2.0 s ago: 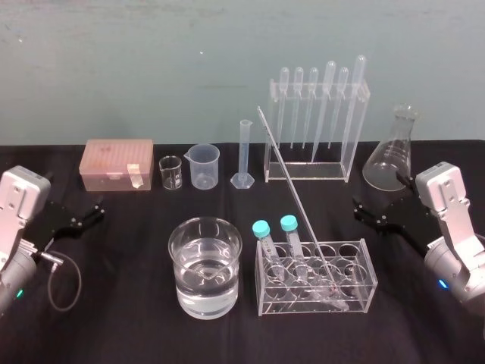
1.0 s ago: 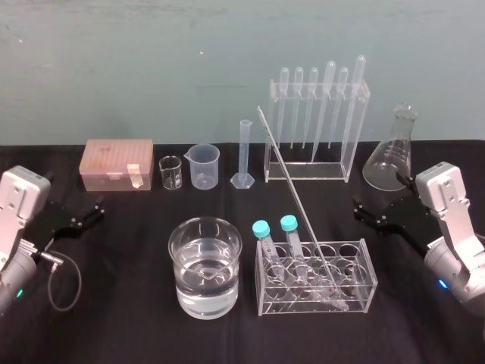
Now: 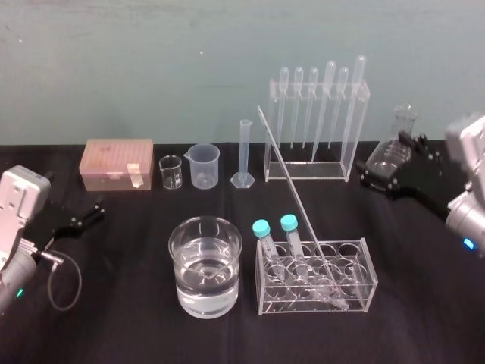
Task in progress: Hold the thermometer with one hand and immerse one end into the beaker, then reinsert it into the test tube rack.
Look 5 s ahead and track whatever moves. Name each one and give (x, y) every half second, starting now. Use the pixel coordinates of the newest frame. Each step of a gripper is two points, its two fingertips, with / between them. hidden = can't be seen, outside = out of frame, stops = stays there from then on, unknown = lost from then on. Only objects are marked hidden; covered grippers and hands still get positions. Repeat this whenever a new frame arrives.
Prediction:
glass thermometer: (299, 204) (299, 204) (299, 204) (299, 204) (299, 204) (299, 204) (308, 180) (322, 141) (337, 102) (290, 100) (203, 122)
robot's right gripper: (352, 163)/(392, 137) (305, 153)/(335, 126) (258, 162)/(287, 137) (244, 167)/(274, 142) (247, 163)/(271, 143) (256, 157)/(266, 149) (262, 154)/(265, 152) (285, 124)/(288, 122) (326, 82)/(329, 80) outside (168, 49)/(170, 46)

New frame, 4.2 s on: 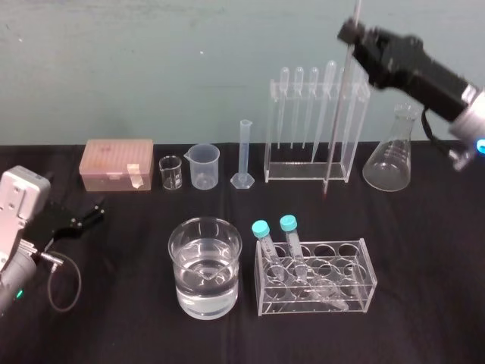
glass thermometer: (343, 86) (255, 109) (187, 141) (192, 200) (195, 206) stops
robot's right gripper: (334, 28)/(337, 27) outside (154, 94)/(156, 91) (159, 154)/(161, 151) (163, 161)/(165, 158) stops

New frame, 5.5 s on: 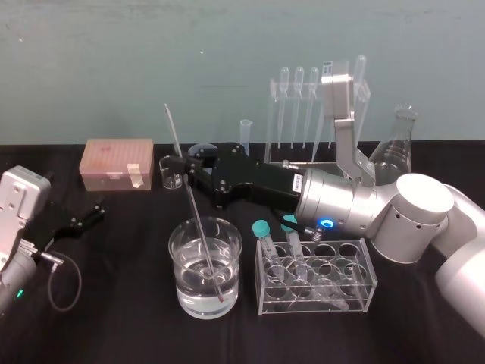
glass thermometer: (195, 206) (195, 206) (195, 206) (194, 206) (195, 207) (220, 166) (261, 97) (303, 57) (339, 121) (332, 149) (322, 176)
robot's right gripper: (162, 161)/(164, 158) (163, 161)/(164, 159) (163, 160)/(164, 158) (162, 161)/(164, 159) (162, 162)/(164, 159) (163, 160)/(164, 157) (182, 33)/(183, 31) outside (326, 70)/(328, 68) (316, 96)/(319, 94) (304, 124)/(306, 123)

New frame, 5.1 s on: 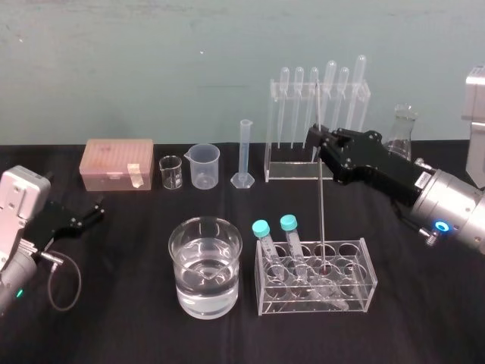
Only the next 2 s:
glass thermometer: (321, 181) (320, 189) (311, 194) (305, 197) (305, 197)
robot's right gripper: (303, 130)/(305, 128) (300, 142)/(303, 140) (295, 142)/(303, 136) (287, 147)/(309, 130) (336, 119)/(376, 105)

